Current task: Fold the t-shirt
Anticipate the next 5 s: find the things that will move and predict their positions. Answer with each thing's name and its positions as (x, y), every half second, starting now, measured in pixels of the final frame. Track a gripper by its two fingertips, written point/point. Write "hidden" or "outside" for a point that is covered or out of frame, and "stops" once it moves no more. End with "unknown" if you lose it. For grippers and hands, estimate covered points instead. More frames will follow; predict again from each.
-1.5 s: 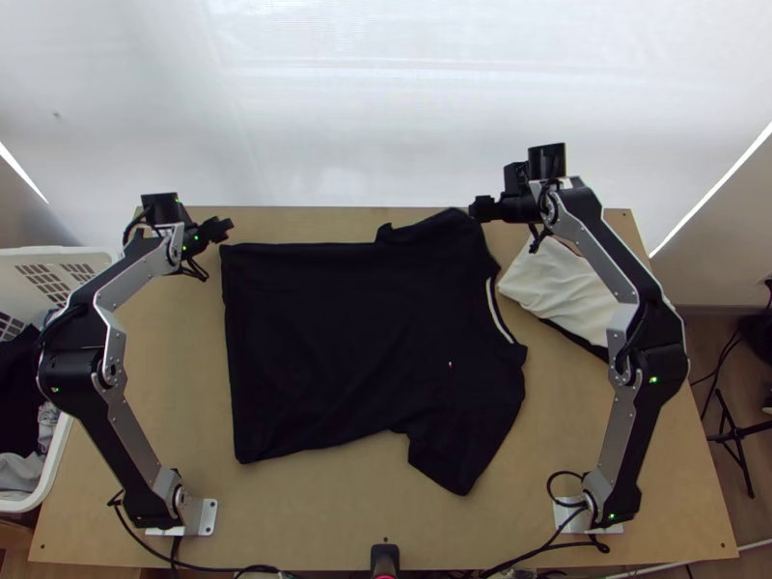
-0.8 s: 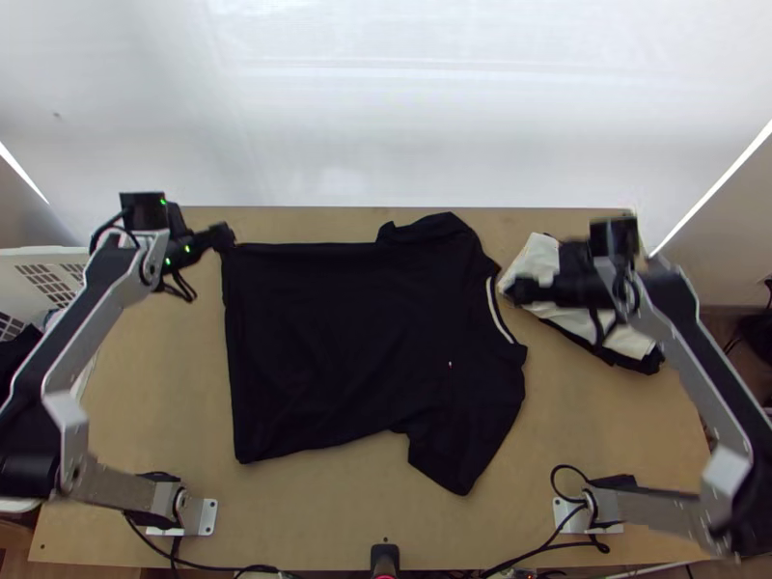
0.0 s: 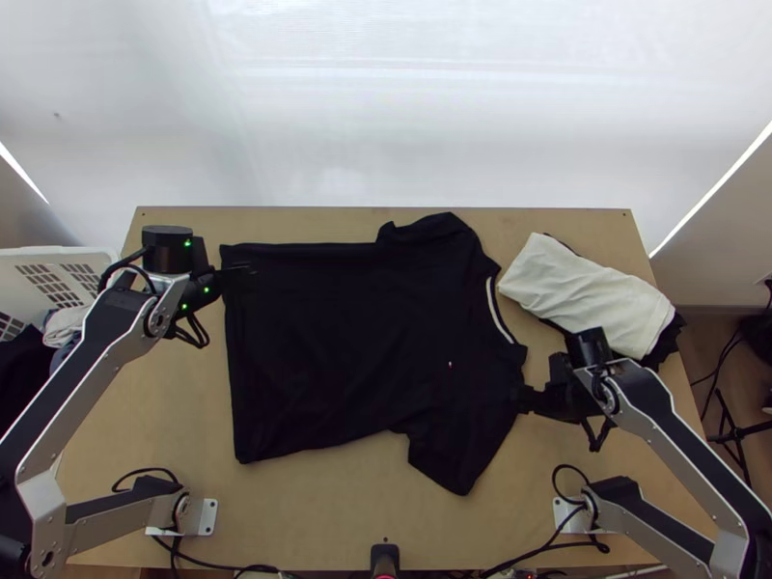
black t-shirt: (376, 343) (376, 343) (376, 343) (376, 343) (376, 343) (376, 342) (376, 341) (377, 340) (378, 333) (373, 302) (369, 247)
robot's left gripper: (213, 277)/(255, 272) (213, 276)/(256, 272) (213, 278)/(256, 274) (239, 361)/(275, 385) (237, 431)/(249, 477) (242, 426)/(255, 470) (235, 440)/(241, 466) (246, 447)/(246, 447) (264, 399)/(264, 399) (237, 339)/(237, 339) (180, 208)/(180, 208)
robot's right gripper: (500, 406)/(534, 413) (498, 419)/(522, 422) (502, 416)/(507, 416) (506, 416)/(506, 416) (508, 411)/(508, 411) (509, 406)/(509, 406) (512, 402)/(512, 402) (516, 398)/(516, 398) (526, 386)/(526, 386) (552, 315)/(552, 315) (563, 185)/(563, 185)

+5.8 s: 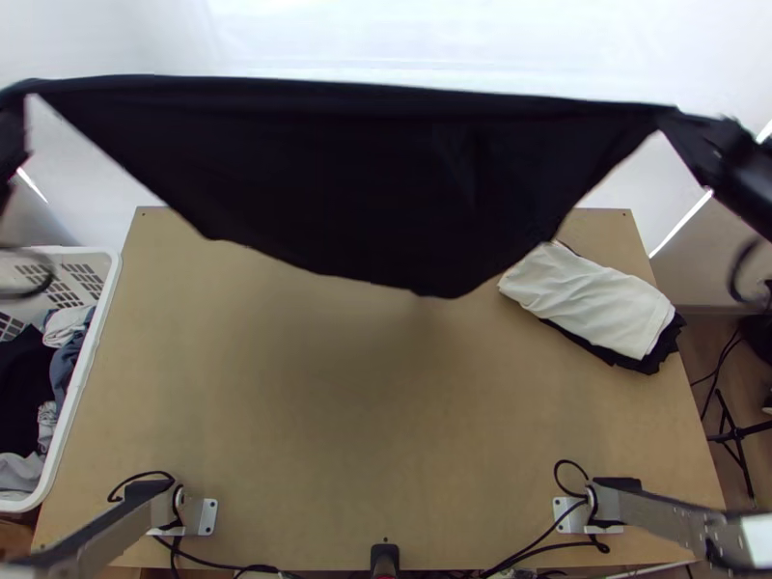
black t-shirt: (362, 171) (330, 358) (367, 401) (368, 289) (368, 159) (366, 274) (384, 389) (391, 408) (380, 389) (368, 370) (366, 373)
robot's left gripper: (6, 88)/(6, 88) outside (143, 288)/(143, 288) (139, 190)/(139, 190) (0, 68)/(0, 68) outside (181, 302)/(181, 302) (224, 305)/(224, 305) (210, 271)/(210, 271) (219, 260)/(219, 260) (226, 277)/(226, 277)
robot's right gripper: (662, 115)/(662, 115) (657, 275)/(657, 275) (571, 322)/(571, 322) (569, 189)/(569, 190) (700, 108)/(700, 108) (758, 184)/(758, 184) (581, 277)/(581, 277) (536, 289)/(536, 289) (518, 263)/(518, 264) (489, 251)/(489, 251) (498, 268)/(498, 268)

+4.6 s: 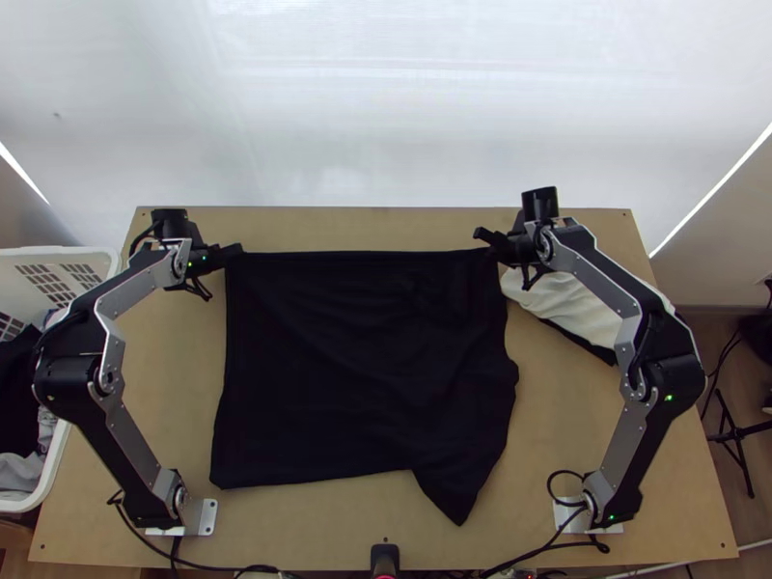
black t-shirt: (365, 367) (366, 374) (367, 381) (367, 379) (367, 369) (368, 363) (368, 379) stops
robot's left gripper: (220, 260)/(220, 260) (230, 282)/(230, 282) (227, 304)/(227, 304) (211, 301)/(211, 301) (222, 250)/(222, 250) (221, 260)/(221, 260) (227, 317)/(227, 317) (234, 329)/(234, 329) (235, 330)/(236, 330) (224, 336)/(255, 335) (223, 330)/(255, 329)
robot's right gripper: (487, 252)/(487, 252) (501, 273)/(501, 273) (507, 290)/(507, 290) (508, 285)/(508, 285) (500, 245)/(500, 245) (502, 250)/(502, 250) (509, 294)/(510, 294) (499, 318)/(499, 318) (494, 330)/(496, 330) (482, 339)/(518, 349) (486, 414)/(520, 425)

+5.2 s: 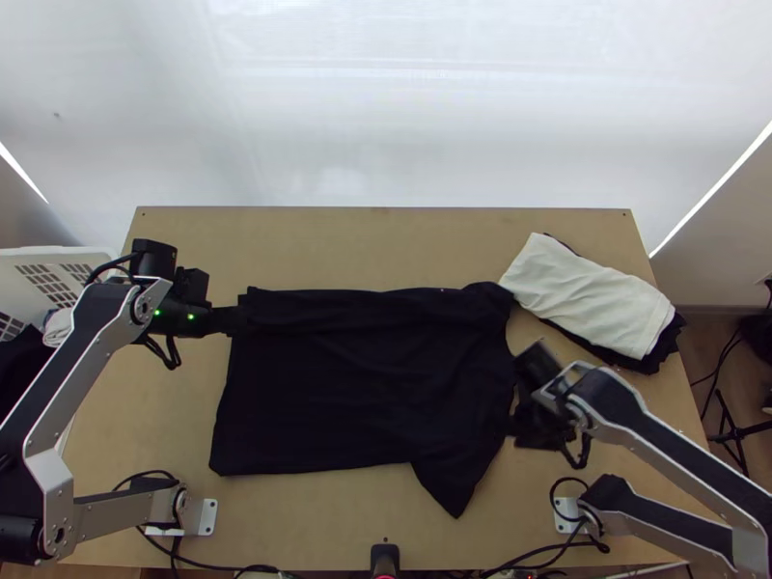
black t-shirt: (367, 382) (367, 382) (367, 382) (367, 382) (367, 381) (367, 380) (369, 378) (370, 376) (375, 366) (375, 355) (374, 343)
robot's left gripper: (226, 330)/(258, 329) (226, 327)/(258, 325) (228, 325)/(260, 323) (215, 374)/(239, 379) (211, 431)/(229, 451) (221, 460)/(232, 479) (224, 465)/(230, 479) (236, 451)/(236, 451) (239, 419)/(239, 419) (250, 349)/(250, 349) (257, 311)/(257, 311)
robot's right gripper: (475, 444)/(515, 449) (472, 483)/(509, 476) (464, 457)/(489, 454) (475, 433)/(475, 433) (476, 431)/(476, 431) (476, 430)/(476, 430) (476, 430)/(476, 430) (482, 422)/(482, 422) (489, 411)/(489, 411) (481, 371)/(481, 371) (484, 321)/(485, 321)

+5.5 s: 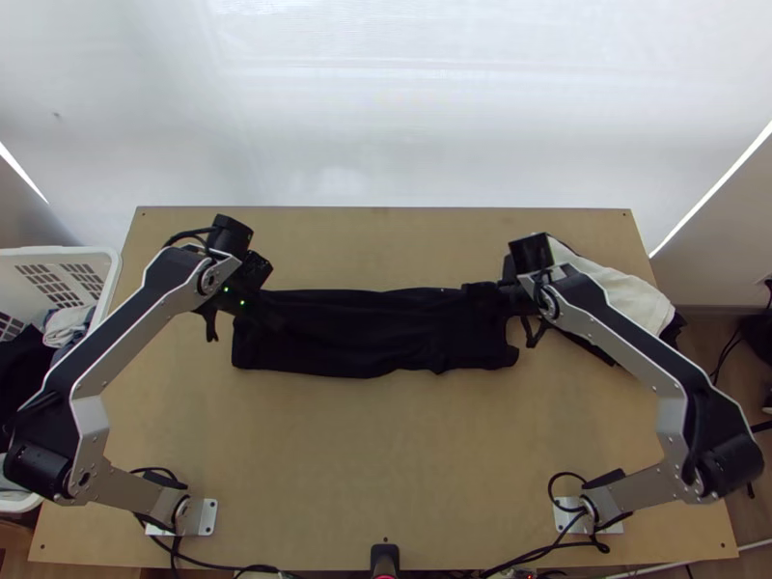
robot's left gripper: (263, 313)/(263, 313) (249, 321)/(249, 321) (252, 313)/(275, 330) (264, 305)/(294, 321) (236, 288)/(268, 307) (248, 312)/(275, 340) (268, 316)/(290, 339) (261, 307)/(261, 307) (229, 298)/(253, 311) (213, 317)/(244, 319) (220, 336)/(246, 331)
robot's right gripper: (476, 301)/(476, 301) (468, 299)/(469, 299) (460, 296)/(460, 296) (459, 293)/(460, 293) (444, 282)/(476, 287) (446, 276)/(480, 282) (449, 283)/(483, 290) (452, 288)/(487, 295) (452, 291)/(487, 297) (458, 297)/(493, 304) (454, 300)/(489, 307)

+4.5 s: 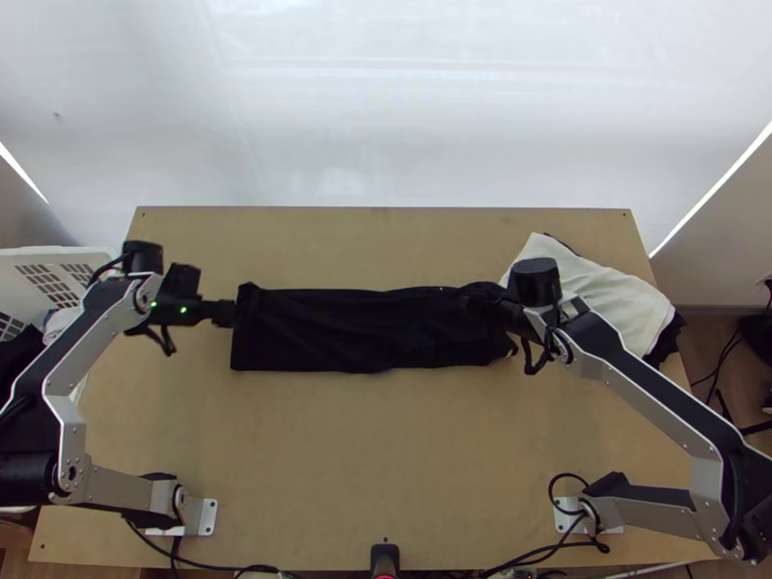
black t-shirt: (370, 328) (370, 328) (370, 328) (370, 328) (360, 328) (309, 328) (314, 321) (355, 320) (362, 324) stops
robot's left gripper: (213, 317)/(244, 319) (220, 336)/(246, 331) (228, 331)/(254, 326) (240, 330)/(265, 327) (251, 326)/(252, 326) (184, 322)/(184, 322) (221, 285)/(222, 285) (330, 290)/(331, 290) (379, 303)/(383, 304) (408, 284)/(443, 298) (355, 256)/(391, 263)
robot's right gripper: (458, 297)/(493, 304) (454, 300)/(489, 307) (455, 301)/(490, 307) (455, 300)/(490, 306) (458, 297)/(493, 304) (465, 293)/(500, 300) (465, 290)/(500, 298) (470, 287)/(504, 296) (474, 281)/(508, 291) (472, 286)/(507, 296) (430, 298)/(468, 307)

